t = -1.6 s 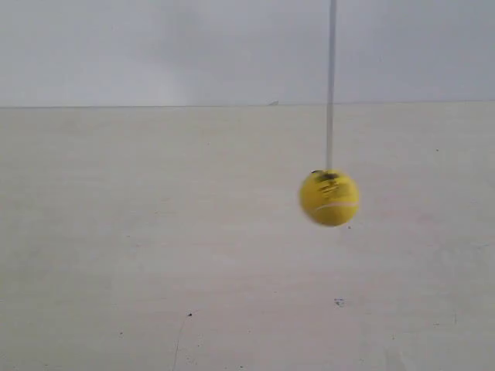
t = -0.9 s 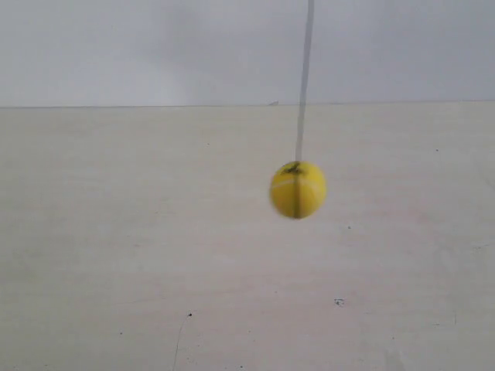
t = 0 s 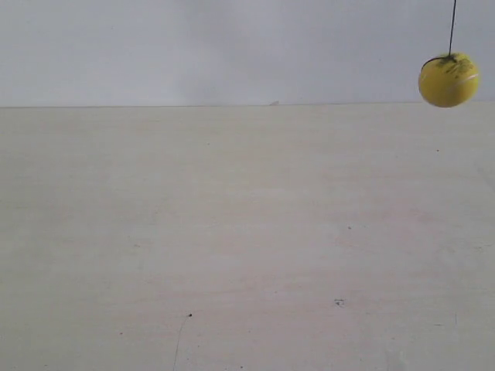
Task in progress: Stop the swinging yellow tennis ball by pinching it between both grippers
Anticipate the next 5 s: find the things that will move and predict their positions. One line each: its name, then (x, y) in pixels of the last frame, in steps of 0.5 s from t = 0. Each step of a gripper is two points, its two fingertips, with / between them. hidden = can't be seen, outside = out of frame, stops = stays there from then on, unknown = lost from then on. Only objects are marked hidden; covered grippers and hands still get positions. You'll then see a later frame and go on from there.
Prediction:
yellow tennis ball: (449, 80) (205, 199) (119, 252) (215, 227) (310, 224) (280, 150) (301, 199) (301, 211) (305, 199) (281, 185) (283, 176)
robot's left gripper: outside (5, 108)/(9, 109) (135, 189)/(136, 191) (189, 168)/(190, 170) (224, 211)/(225, 214) (238, 209)/(239, 212) (239, 182)/(240, 186) (268, 209)/(269, 212) (277, 214)/(278, 217) (273, 214)/(274, 218) (255, 190)/(256, 193)
robot's right gripper: outside outside (381, 165)/(381, 165) (374, 159)/(374, 159) (326, 186)/(326, 186) (326, 189)/(326, 189) (327, 187)/(327, 187) (325, 189)/(325, 189) (324, 193)/(324, 193) (334, 191)/(334, 191) (330, 188)/(330, 188)

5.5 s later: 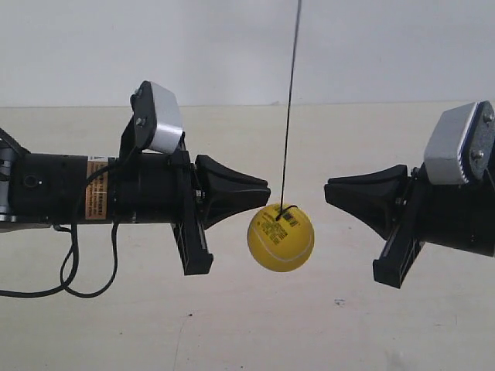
yellow tennis ball: (281, 237) (299, 211) (299, 212) (297, 206) (296, 201) (295, 200) (297, 203) (308, 212) (303, 204) (303, 206) (305, 211)
robot's left gripper: (265, 191)/(266, 194) (265, 194)/(266, 198) (264, 198)/(266, 201) (264, 204)/(265, 207) (264, 204)/(265, 207) (264, 204)/(265, 207) (253, 199)/(255, 203) (156, 127)/(158, 130) outside outside outside
robot's right gripper: (328, 190)/(328, 190) (326, 195)/(326, 195) (329, 200)/(329, 200) (330, 201)/(330, 201) (329, 203)/(329, 203) (328, 204)/(328, 204) (339, 196)/(339, 196) (380, 166)/(380, 166) (434, 133)/(434, 133) outside outside

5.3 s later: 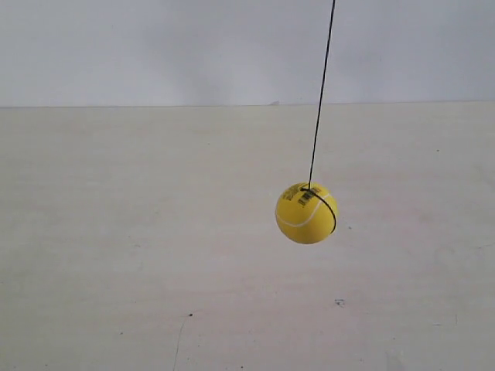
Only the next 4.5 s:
yellow tennis ball: (306, 213) (309, 221) (312, 226) (301, 217) (316, 226) (337, 223) (329, 215) (319, 218) (318, 222) (312, 230)

